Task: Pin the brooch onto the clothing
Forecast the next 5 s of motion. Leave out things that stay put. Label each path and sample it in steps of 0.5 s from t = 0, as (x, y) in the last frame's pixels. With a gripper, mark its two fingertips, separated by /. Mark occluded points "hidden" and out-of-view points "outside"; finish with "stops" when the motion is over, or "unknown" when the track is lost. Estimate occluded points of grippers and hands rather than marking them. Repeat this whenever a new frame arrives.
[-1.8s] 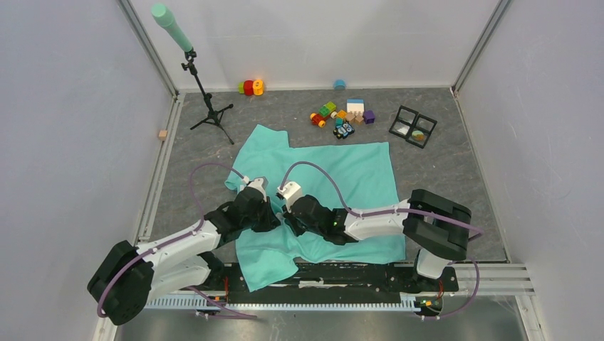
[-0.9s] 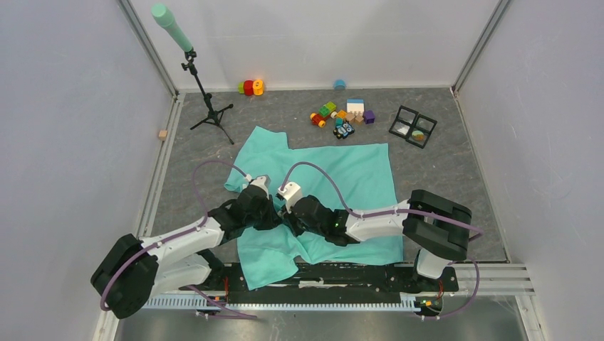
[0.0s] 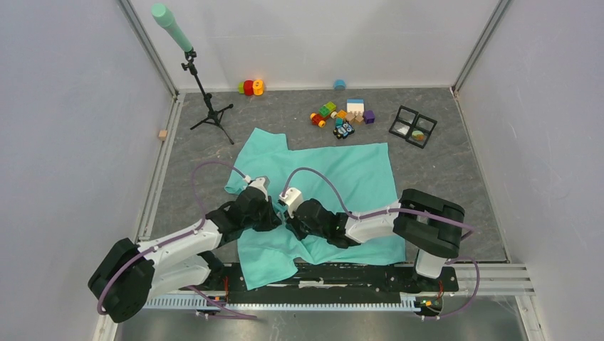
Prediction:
teal T-shirt: (316, 203) (316, 203) (316, 203) (317, 203) (317, 203) (317, 203) (317, 203) (318, 205) (320, 210) (322, 217) (323, 219)
round dark blue brooch with white back: hidden (279, 219) (280, 221) hidden hidden hidden hidden (286, 216) (291, 222) (297, 228) (298, 231)
robot's left gripper: (280, 221)/(280, 221) (279, 222)/(279, 222) (280, 226)/(280, 226) (284, 224)/(284, 224) (284, 224)/(284, 224) (284, 225)/(284, 225) (284, 225)/(284, 225) (286, 222)/(286, 222) (292, 226)/(292, 226) (298, 235)/(298, 235) (299, 236)/(299, 236)
robot's right gripper: (287, 224)/(287, 224) (289, 224)/(289, 224) (294, 218)/(294, 218) (291, 218)/(291, 218) (286, 222)/(286, 222) (286, 227)/(286, 227) (286, 227)/(286, 227) (292, 224)/(301, 210) (303, 234)/(306, 212) (304, 237)/(304, 220) (302, 235)/(301, 229)

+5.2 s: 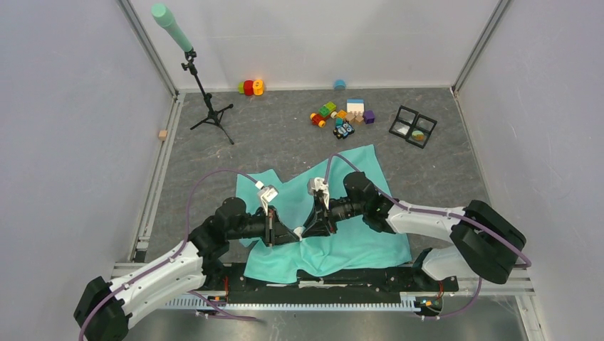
teal T-shirt: (323, 219) (322, 219) (321, 219) (321, 218) (321, 218) (321, 218) (321, 218) (321, 217) (322, 216) (322, 207) (317, 194)
round dark blue brooch with white back: (298, 232) (296, 234) (294, 235) (293, 232) (293, 226) (293, 228) (293, 228) (293, 228) (293, 226) (286, 222) (279, 205)
robot's left gripper: (299, 237)/(299, 237) (298, 240)/(298, 240) (296, 241)/(296, 241) (294, 238)/(294, 238) (292, 231)/(294, 232) (274, 211)/(295, 214) (227, 212)/(249, 199) (227, 228)/(242, 217) (236, 218)/(236, 218) (243, 181)/(243, 181) (250, 146)/(250, 146)
robot's right gripper: (301, 235)/(301, 231) (299, 237)/(299, 234) (297, 237)/(297, 235) (296, 232)/(297, 230) (297, 227)/(299, 222) (309, 200)/(320, 187) (341, 168)/(363, 159) (358, 175)/(380, 168) (364, 173)/(385, 167) (373, 171)/(395, 167) (378, 174)/(401, 172)

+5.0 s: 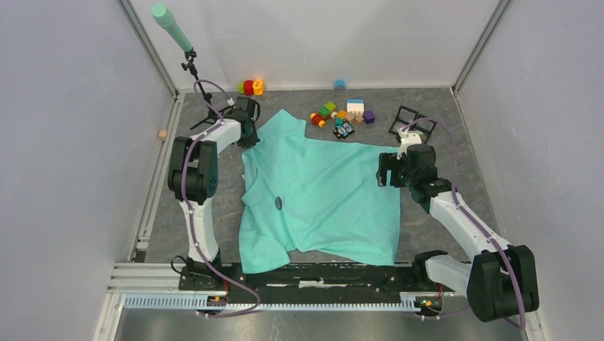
robot's left gripper: (251, 146)/(251, 146) (245, 138)/(268, 135) (248, 131)/(271, 129) (249, 128)/(272, 127) (250, 129)/(273, 127) (250, 130)/(273, 128) (252, 130)/(274, 129) (256, 136)/(277, 134) (278, 185)/(295, 179) (302, 200)/(311, 195) (309, 199)/(312, 197)
robot's right gripper: (378, 174)/(401, 172) (388, 169)/(413, 168) (406, 145)/(429, 145) (414, 131)/(432, 128) (415, 134)/(431, 133) (415, 134)/(426, 134) (415, 134)/(426, 133) (391, 148)/(402, 147) (335, 185)/(344, 178) (313, 202)/(320, 193) (309, 206)/(316, 196)

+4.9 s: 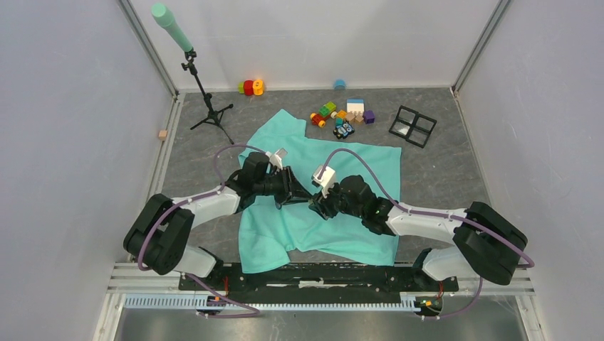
round orange-green brooch with white back: hidden hidden hidden hidden hidden hidden (303, 194) (306, 200) (309, 206) (310, 209) (312, 212)
robot's left gripper: (309, 199)/(312, 197) (311, 200)/(311, 200) (311, 201)/(311, 201) (306, 198)/(306, 198) (304, 197)/(305, 196) (283, 192)/(294, 182) (296, 198)/(305, 199) (300, 199)/(304, 203) (304, 210)/(307, 213) (306, 212)/(309, 215) (310, 216)/(310, 216)
robot's right gripper: (310, 205)/(316, 196) (309, 206)/(316, 196) (307, 207)/(318, 188) (307, 209)/(315, 194) (308, 200)/(310, 196) (316, 190)/(316, 189) (302, 198)/(302, 198) (307, 201)/(307, 200) (310, 206)/(310, 206) (311, 209)/(311, 209) (312, 213)/(312, 212)

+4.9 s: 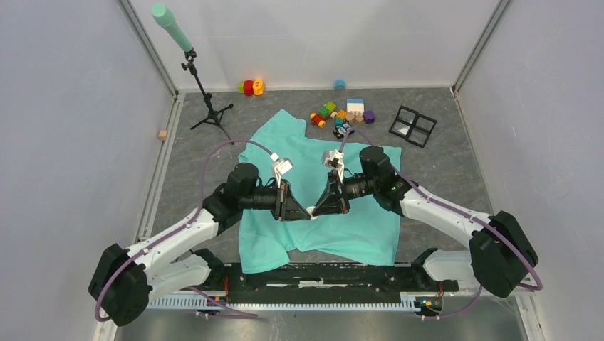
round orange-green brooch with white back: (311, 212) (314, 215) (315, 212) (314, 208) (314, 206) (313, 207) (312, 209) (313, 203) (317, 200) stops
robot's left gripper: (309, 215)/(310, 216) (311, 218)/(312, 219) (315, 218)/(315, 218) (313, 212)/(313, 212) (314, 211)/(314, 211) (313, 212)/(313, 212) (311, 215)/(311, 215) (312, 209)/(312, 209) (316, 206)/(316, 206) stops
robot's right gripper: (312, 212)/(312, 212) (313, 215)/(313, 215) (315, 214)/(315, 201) (320, 210)/(318, 196) (318, 207)/(317, 202) (317, 206)/(317, 205) (314, 209)/(314, 208) (319, 205)/(320, 192) (321, 197)/(322, 192) (319, 196)/(319, 195) (320, 197)/(320, 197)

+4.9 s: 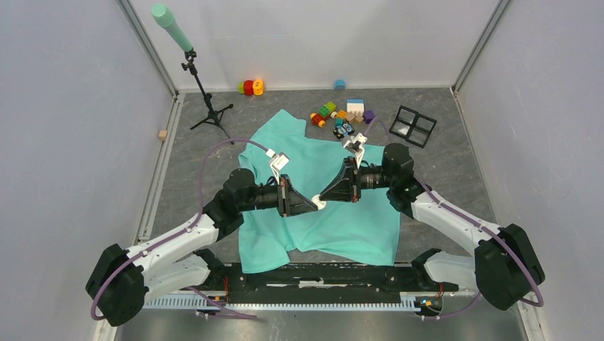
round orange-green brooch with white back: (319, 202) (319, 200) (319, 199) (320, 200) (313, 200) (288, 210) hidden hidden hidden hidden hidden
robot's left gripper: (317, 207)/(317, 207) (317, 204)/(319, 206) (318, 203)/(320, 206) (320, 203)/(321, 204) (319, 204)/(319, 204) (290, 212)/(290, 212) (276, 220)/(276, 220) (271, 221)/(271, 221) (273, 223)/(273, 223) (280, 225)/(280, 225) (282, 224)/(282, 224)
robot's right gripper: (320, 197)/(320, 197) (320, 196)/(320, 195) (320, 195)/(320, 195) (320, 197)/(320, 197) (320, 198)/(319, 195) (311, 208)/(319, 199) (287, 226)/(296, 214) (284, 221)/(291, 213) (289, 218)/(289, 218) (292, 218)/(292, 218) (287, 221)/(287, 221)

